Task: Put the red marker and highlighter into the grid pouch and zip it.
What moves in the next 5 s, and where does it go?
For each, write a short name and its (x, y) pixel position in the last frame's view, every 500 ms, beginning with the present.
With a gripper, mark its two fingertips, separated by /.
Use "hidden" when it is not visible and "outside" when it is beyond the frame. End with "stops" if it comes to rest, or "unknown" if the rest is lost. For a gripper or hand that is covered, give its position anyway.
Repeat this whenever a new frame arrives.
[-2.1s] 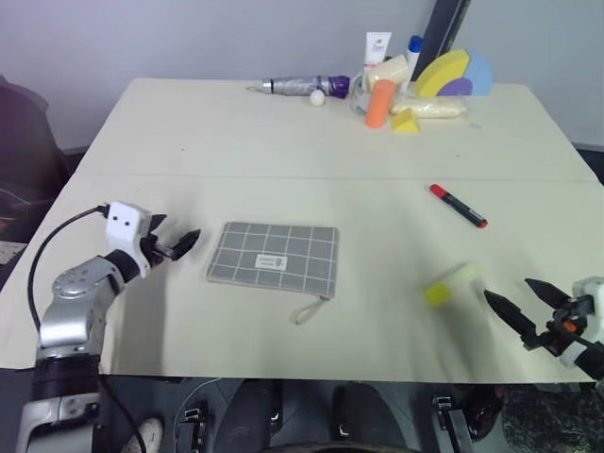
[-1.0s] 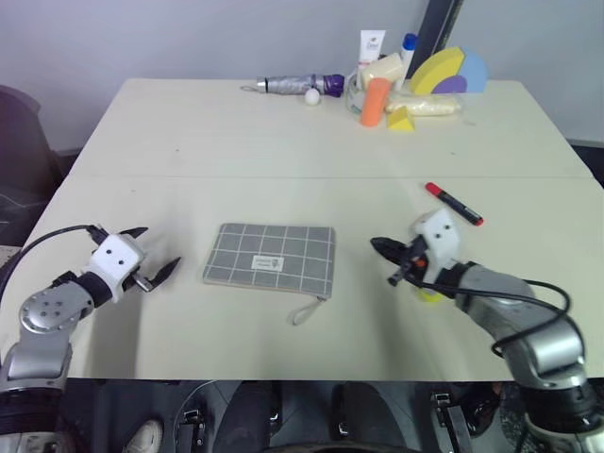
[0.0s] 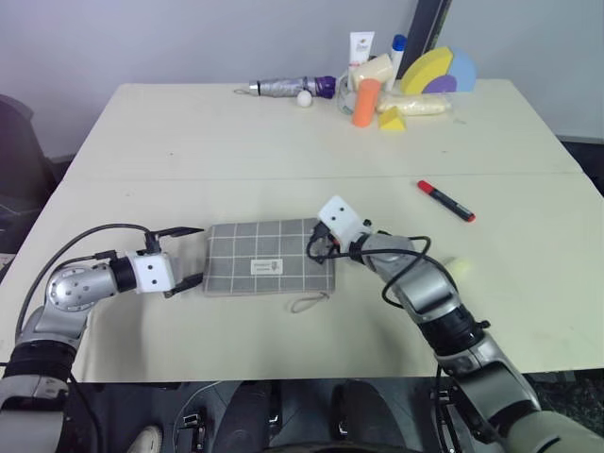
grey grid pouch: (270, 258) (260, 266) (259, 268) (265, 260) (285, 236) (303, 218) (321, 201) (330, 199) (339, 196) (343, 197) (339, 200)
left gripper: (205, 229)/(210, 275) (220, 241)/(216, 288) (234, 256)/(228, 292) (250, 275)/(243, 289) (269, 254)/(267, 261) (286, 236)/(288, 241) (303, 218)/(309, 222) (310, 216)/(316, 220) (319, 214)/(323, 219) (319, 215)/(324, 220) (311, 219)/(317, 224)
right gripper: (310, 237)/(313, 233) (299, 234)/(302, 230) (302, 228)/(306, 225) (319, 219)/(324, 215) (353, 206)/(357, 202) (355, 200)/(360, 196) (358, 193)/(362, 191) (334, 217)/(341, 208) (317, 236)/(327, 218) (359, 231)/(378, 203) (419, 222)/(432, 198)

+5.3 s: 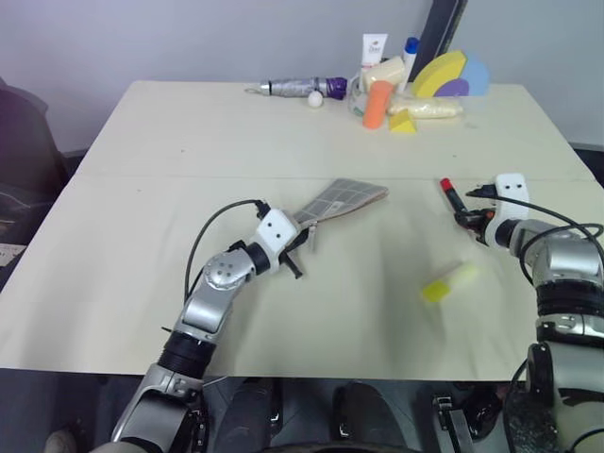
grey grid pouch: (337, 202) (338, 199) (338, 198) (343, 217) (350, 220) (354, 208) (361, 205) (361, 207) (362, 210) (363, 213) (365, 217)
red and black marker: (457, 204) (414, 205) (402, 208) (394, 232) (377, 229) (364, 210) (369, 207) (370, 211) hidden hidden hidden
yellow highlighter: (450, 282) (450, 282) (450, 282) (450, 282) (450, 282) (450, 282) (450, 281) (435, 272) (416, 253) (403, 239) (389, 224)
left gripper: (307, 221)/(312, 226) (308, 219)/(313, 223) (308, 218)/(313, 224) (313, 235)/(316, 240) (316, 237)/(320, 243) (322, 225)/(327, 230) (331, 220)/(337, 225) (331, 222)/(337, 228) (330, 224)/(335, 230) (329, 229)/(334, 234) (327, 233)/(332, 239)
right gripper: (455, 216)/(465, 194) (422, 221)/(430, 210) (412, 223)/(419, 213) (405, 241)/(408, 231) (394, 252)/(400, 222) (426, 255)/(452, 220) (440, 271)/(476, 244) (425, 266)/(436, 254) (408, 252)/(411, 242) (401, 241)/(398, 229) (394, 231)/(386, 217)

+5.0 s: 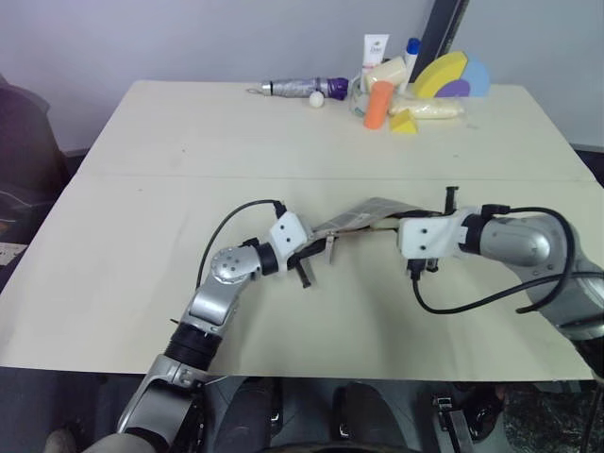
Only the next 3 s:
grey grid pouch: (365, 217) (362, 223) (361, 197) (364, 187) (364, 184) (357, 195) (353, 211)
yellow highlighter: (389, 224) (371, 232) hidden hidden hidden hidden hidden
left gripper: (327, 233)/(332, 239) (329, 238)/(333, 244) (335, 209)/(341, 213) (338, 198)/(344, 203) (339, 197)/(344, 201) (331, 207)/(336, 209) (315, 212)/(326, 226)
right gripper: (394, 231)/(386, 217) (369, 241)/(366, 224) (377, 216)/(389, 181) (350, 216)/(364, 197) (355, 205)/(364, 200) (414, 180)/(420, 176) (425, 193)/(441, 180)

